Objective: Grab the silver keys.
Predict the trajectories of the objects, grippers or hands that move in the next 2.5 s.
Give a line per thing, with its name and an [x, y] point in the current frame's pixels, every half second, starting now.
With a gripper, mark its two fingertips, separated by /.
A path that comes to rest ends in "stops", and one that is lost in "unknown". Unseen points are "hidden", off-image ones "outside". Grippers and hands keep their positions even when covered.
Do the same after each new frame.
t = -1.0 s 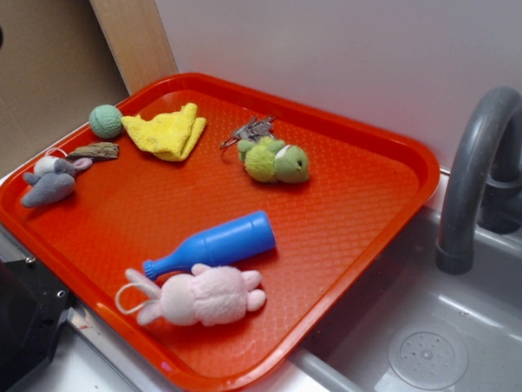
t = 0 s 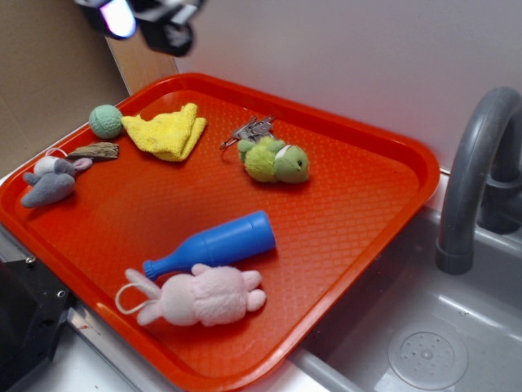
silver keys: [251, 131] [251, 132] [250, 133] [242, 129] [206, 108] [170, 87]
robot's right gripper: [143, 34]/[188, 45] [199, 78]/[249, 90] [229, 125]/[276, 139] [243, 130]/[278, 142] [252, 135]/[267, 140] [194, 64]/[204, 67]

